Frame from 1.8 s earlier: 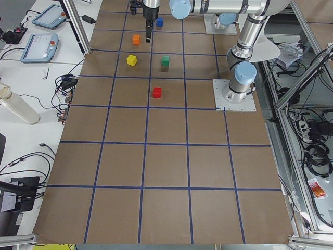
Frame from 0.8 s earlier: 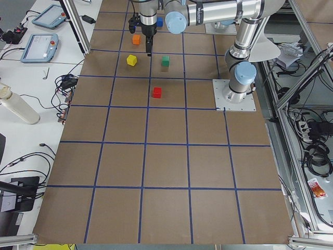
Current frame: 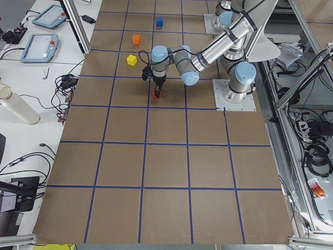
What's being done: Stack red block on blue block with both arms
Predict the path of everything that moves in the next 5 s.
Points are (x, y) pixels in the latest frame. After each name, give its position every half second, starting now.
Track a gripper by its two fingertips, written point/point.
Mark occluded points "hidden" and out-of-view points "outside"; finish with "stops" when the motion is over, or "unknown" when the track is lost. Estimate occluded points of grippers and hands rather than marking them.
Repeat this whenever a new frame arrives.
red block: (157, 93) (155, 92) (153, 89) (148, 65) (149, 53) (153, 45) (157, 38) (159, 39) (160, 41) stops
left gripper: (157, 97)/(158, 90) (156, 96)/(157, 90) (154, 92)/(155, 88) (149, 68)/(149, 63) (151, 56)/(151, 51) (154, 48)/(154, 43) (158, 40)/(158, 36) (153, 41)/(153, 37) (148, 42)/(148, 38) (145, 43)/(145, 38) (147, 42)/(148, 37)

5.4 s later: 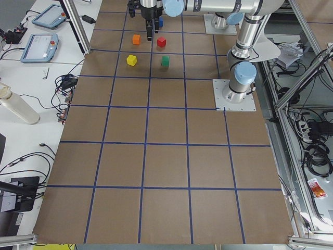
red block: (161, 42) (161, 42) (162, 42) (162, 39) (161, 30) (160, 23) (159, 16) stops
right gripper: (157, 33)/(154, 29) (159, 37)/(156, 33) (162, 41)/(159, 37) (163, 41)/(160, 37) (162, 31)/(159, 28) (161, 25)/(159, 21) (160, 18)/(159, 15) (160, 17)/(159, 13) (159, 18)/(159, 14) (159, 15)/(159, 10) (159, 11)/(159, 7)

